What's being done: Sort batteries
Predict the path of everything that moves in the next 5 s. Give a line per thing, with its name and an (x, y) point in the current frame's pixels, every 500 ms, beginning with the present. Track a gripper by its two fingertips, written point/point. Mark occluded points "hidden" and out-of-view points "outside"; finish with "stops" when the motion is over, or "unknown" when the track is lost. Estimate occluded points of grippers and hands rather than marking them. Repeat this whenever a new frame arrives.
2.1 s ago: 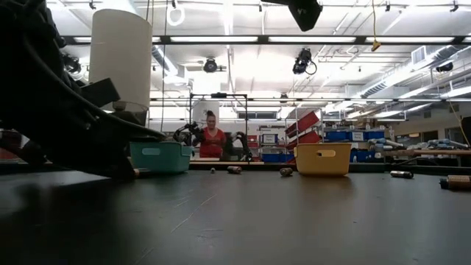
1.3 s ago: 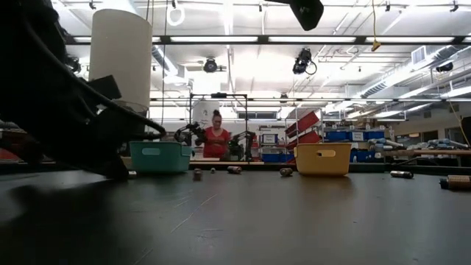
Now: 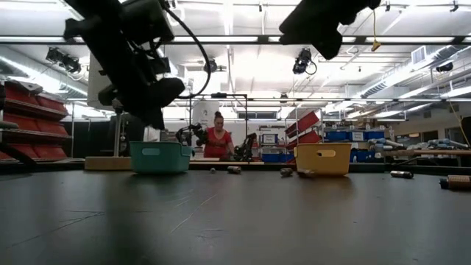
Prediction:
black and copper battery: (305, 173) (322, 173) stops
small silver-tipped battery: (160, 128) (169, 137) hidden hidden hidden hidden hidden hidden hidden hidden hidden
black battery with white label: (458, 183) (458, 183) (458, 183) (458, 183) (458, 183) (458, 183) (458, 183) (460, 183) (459, 183) (448, 181) (425, 178)
left gripper: (163, 130)/(159, 129) (171, 134)/(166, 134) (190, 105)/(194, 98) (225, 55)/(230, 47) (226, 49)/(231, 41) (226, 50)/(231, 41) (226, 50)/(231, 41) (226, 50)/(232, 42) (225, 51)/(231, 42) (225, 52)/(230, 43) (224, 53)/(229, 46)
right gripper: (279, 41)/(279, 29) (281, 37)/(281, 24) (328, 35)/(335, 20) (433, 102)/(464, 87) (461, 160)/(470, 151) (447, 164)/(470, 157) (438, 172)/(470, 168) (447, 189)/(470, 188) (453, 191)/(470, 190) (462, 174)/(470, 172) (470, 140)/(470, 137)

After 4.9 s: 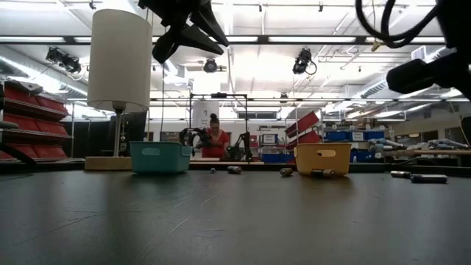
black and copper battery: hidden hidden hidden hidden hidden hidden hidden hidden (455, 180) (446, 180) (444, 180)
black battery with white label: (429, 179) (408, 177) (399, 175) stops
right gripper: (470, 140)/(470, 136) (470, 141)/(470, 140) outside outside outside outside outside outside (391, 159)/(427, 157) (430, 184)/(470, 183) (430, 185)/(456, 185)

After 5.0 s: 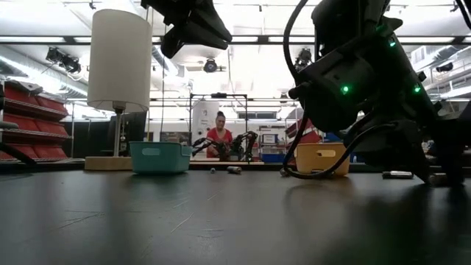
black and copper battery: (444, 180) (403, 178) (308, 105) (319, 110) hidden hidden hidden hidden hidden hidden hidden
left gripper: (227, 48)/(232, 40) (227, 48)/(232, 40) (210, 37)/(216, 30) (215, 7)/(214, 2) (216, 4)/(214, 0) (214, 8)/(213, 3) (211, 14)/(215, 5) (209, 14)/(212, 6) (198, 12)/(200, 4) stops
right gripper: (430, 185)/(456, 185) (397, 180)/(411, 183) (303, 107)/(311, 110) (316, 111)/(321, 111) (297, 76)/(302, 77) (394, 96)/(398, 95) (466, 136)/(470, 142) (470, 149)/(470, 148) (470, 168)/(470, 163) (470, 174)/(470, 169) (470, 175)/(470, 172)

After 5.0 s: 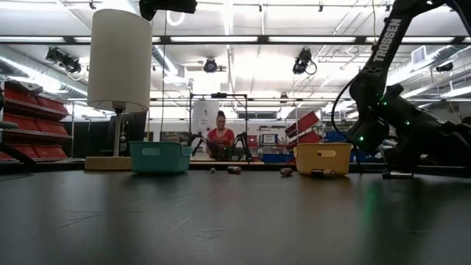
dark battery: hidden hidden hidden hidden hidden hidden (429, 154) (339, 124) hidden hidden hidden
left gripper: (194, 12)/(197, 4) (187, 11)/(190, 3) (185, 8)/(187, 1) outside outside (177, 3)/(177, 0) (177, 3)/(178, 0) (179, 7)/(181, 1) (182, 25)/(185, 17) (197, 75)/(201, 71) (216, 126)/(222, 122)
right gripper: (470, 175)/(470, 172) (470, 173)/(470, 170) (470, 170)/(470, 167) (470, 173)/(470, 170) (470, 176)/(470, 174) (470, 175)/(470, 173) (427, 155)/(433, 154) (334, 122)/(340, 123) (318, 104)/(329, 111) (266, 54)/(272, 65) (271, 51)/(276, 60)

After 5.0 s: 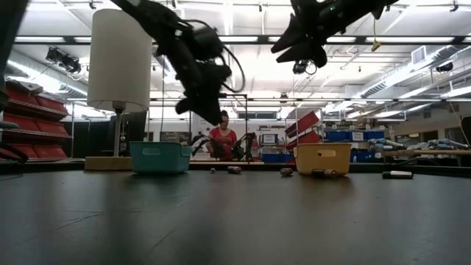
left gripper: (216, 126)/(222, 122) (238, 160)/(243, 156) (231, 155)/(240, 159) (226, 167)/(235, 167) (228, 173)/(235, 172) (232, 174)/(237, 172) (237, 163)/(242, 160) (238, 116)/(241, 114) (218, 59)/(222, 55) (191, 14)/(194, 10) (183, 7)/(186, 3)
right gripper: (271, 51)/(276, 60) (277, 58)/(282, 66) (275, 55)/(280, 64) (275, 53)/(278, 62) (279, 45)/(282, 55) (285, 39)/(287, 49) (287, 41)/(290, 51) (293, 60)/(294, 71) (271, 108)/(276, 118) (241, 141)/(248, 146) (241, 157)/(249, 161)

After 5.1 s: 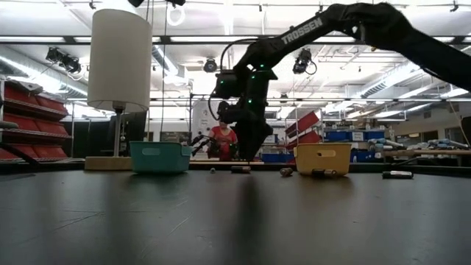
black and copper battery: (241, 169) (241, 169) (241, 169) (241, 169) (241, 169) (241, 169) (241, 169) (241, 169) (240, 169) (235, 166) (227, 152)
left gripper: (182, 5)/(185, 1) outside outside (185, 77)/(190, 74) (205, 106)/(209, 104) (232, 149)/(236, 147) (235, 164)/(240, 163) (236, 174)/(241, 172) (233, 173)/(237, 172) (228, 169)/(232, 168) (223, 154)/(227, 152)
right gripper: (241, 160)/(249, 163) (239, 165)/(247, 164) (234, 156)/(243, 155) (245, 95)/(253, 99) (271, 63)/(277, 68) (291, 55)/(297, 63) (294, 52)/(300, 60) (291, 52)/(298, 60) stops

